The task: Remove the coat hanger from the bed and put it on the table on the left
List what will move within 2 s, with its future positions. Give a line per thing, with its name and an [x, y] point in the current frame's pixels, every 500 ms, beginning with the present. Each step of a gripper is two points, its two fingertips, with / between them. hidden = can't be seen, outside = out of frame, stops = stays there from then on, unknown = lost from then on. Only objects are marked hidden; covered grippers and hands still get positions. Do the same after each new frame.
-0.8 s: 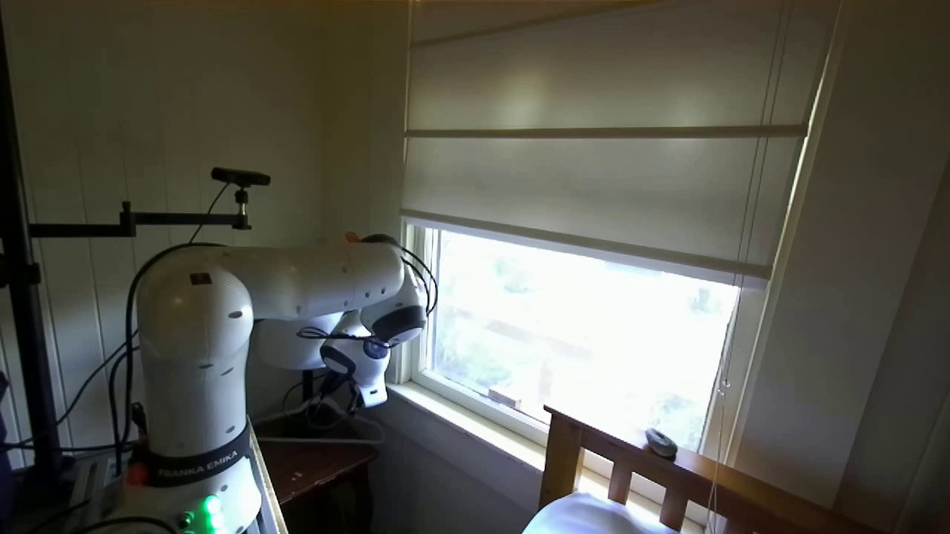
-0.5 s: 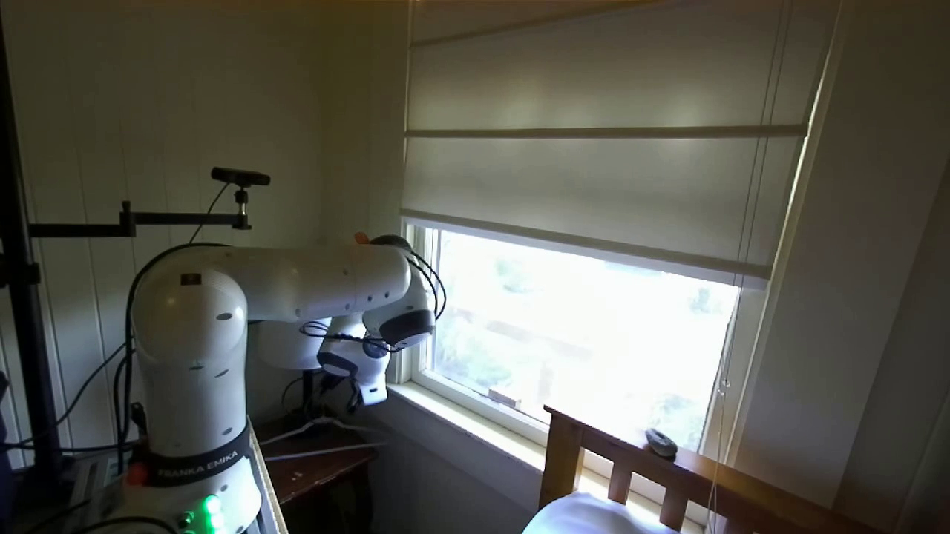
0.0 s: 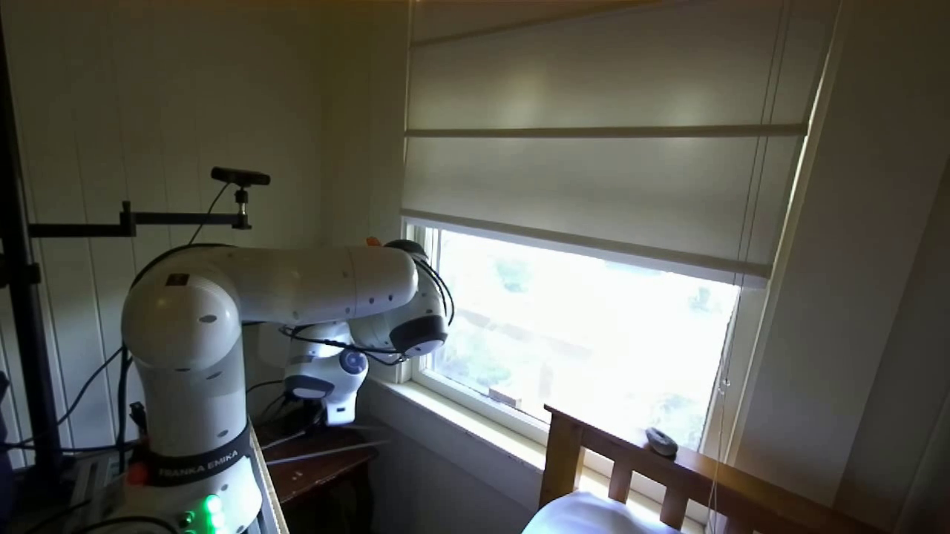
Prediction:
gripper: [314, 427]/[333, 403] [303, 456]/[326, 435] [288, 456]/[310, 437] [301, 461]/[322, 440] [337, 479]/[358, 451]

